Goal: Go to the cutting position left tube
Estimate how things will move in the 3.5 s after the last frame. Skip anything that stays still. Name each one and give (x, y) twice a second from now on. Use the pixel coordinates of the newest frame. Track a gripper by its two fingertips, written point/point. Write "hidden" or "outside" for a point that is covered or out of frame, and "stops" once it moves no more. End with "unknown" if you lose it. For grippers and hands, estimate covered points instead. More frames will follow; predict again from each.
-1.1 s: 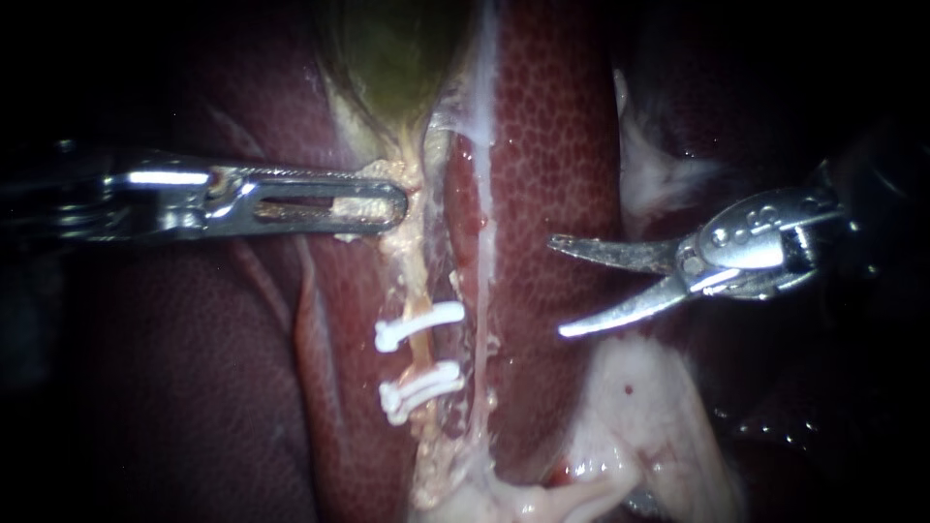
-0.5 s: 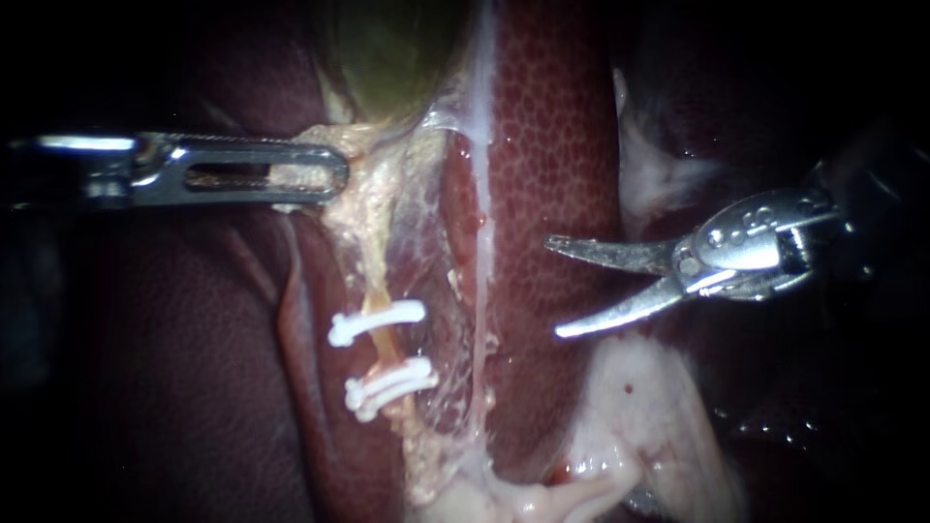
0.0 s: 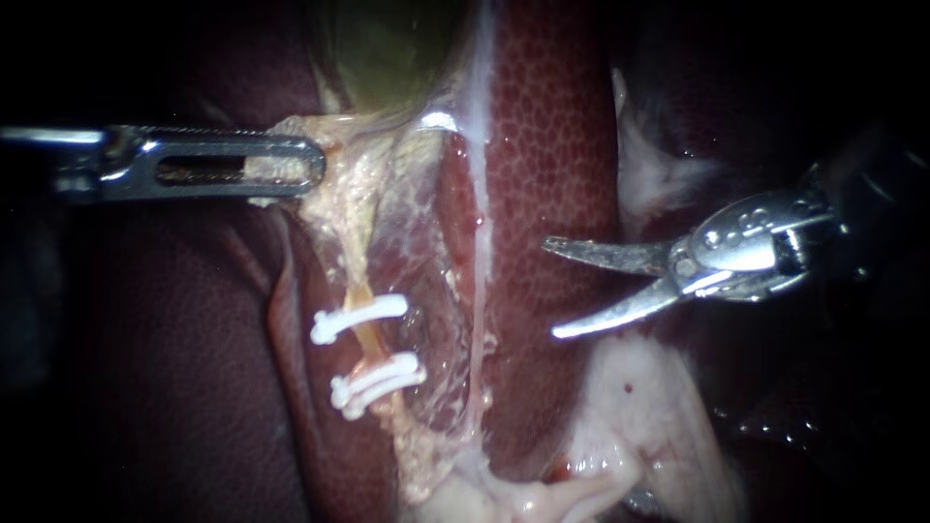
right gripper: (542, 243)/(552, 334) (452, 283)/(452, 364) (388, 316)/(379, 388) (368, 334)/(348, 401) (350, 340)/(316, 401) (321, 333)/(286, 389) (295, 327)/(270, 389) (279, 324)/(260, 389)

